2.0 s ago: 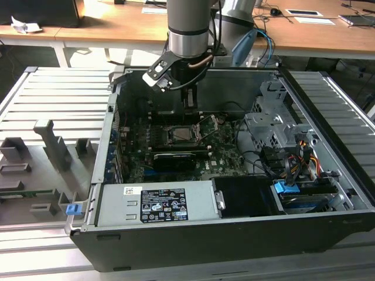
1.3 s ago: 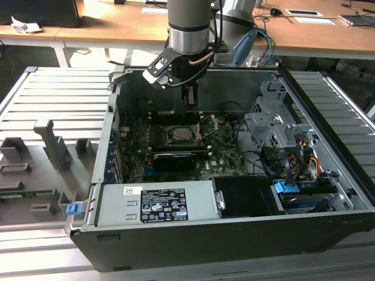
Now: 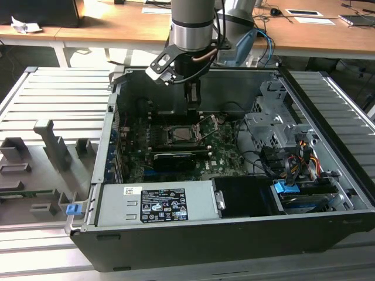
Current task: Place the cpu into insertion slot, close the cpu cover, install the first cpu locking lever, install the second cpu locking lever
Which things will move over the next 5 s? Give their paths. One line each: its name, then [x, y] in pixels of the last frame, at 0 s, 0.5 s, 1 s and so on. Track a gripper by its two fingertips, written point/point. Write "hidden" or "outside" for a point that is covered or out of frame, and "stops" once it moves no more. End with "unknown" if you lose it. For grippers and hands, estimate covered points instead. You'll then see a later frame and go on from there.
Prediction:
gripper: [191, 116]/[191, 116] [192, 114]/[192, 114] [194, 114]/[194, 113] [200, 111]/[200, 111] [201, 111]/[201, 111] [203, 111]/[203, 111] [204, 111]/[204, 111] [207, 111]/[207, 111] [210, 111]/[210, 111] [215, 111]/[215, 111] [218, 111]/[218, 110]

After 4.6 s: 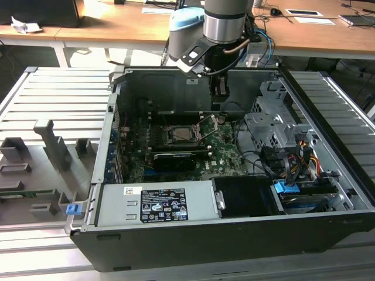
gripper: [215, 111]/[215, 111] [219, 111]/[219, 110] [224, 111]/[224, 110] [227, 111]/[226, 111] [226, 114]/[226, 114] [226, 118]/[226, 118] [226, 120]/[225, 120] [224, 123]/[224, 123] [223, 123]/[223, 123] [221, 122]/[221, 122] [220, 121]/[220, 121]

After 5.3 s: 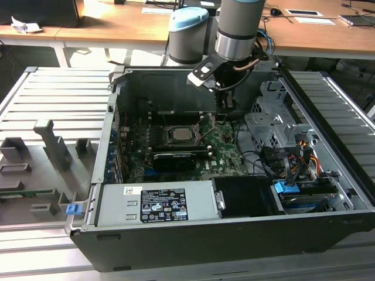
metal CPU socket cover: [205, 126] [204, 126] [202, 126] [202, 126] [201, 125] [197, 126] [191, 127] [183, 134] stops
gripper: [219, 120]/[219, 120] [217, 120]/[217, 120] [215, 120]/[215, 120] [215, 120]/[215, 120] [213, 120]/[213, 120] [208, 120]/[208, 120] [200, 120]/[200, 120] [190, 121]/[190, 121] [187, 124]/[187, 123] [185, 125]/[185, 125] [184, 126]/[184, 126]

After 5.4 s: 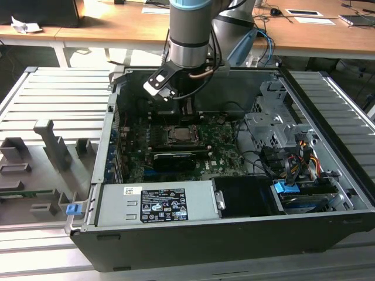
gripper: [184, 126]/[184, 126] [183, 126]/[183, 126] [183, 126]/[183, 126] [183, 126]/[183, 126] [183, 122]/[183, 122] [183, 119]/[183, 118] stops

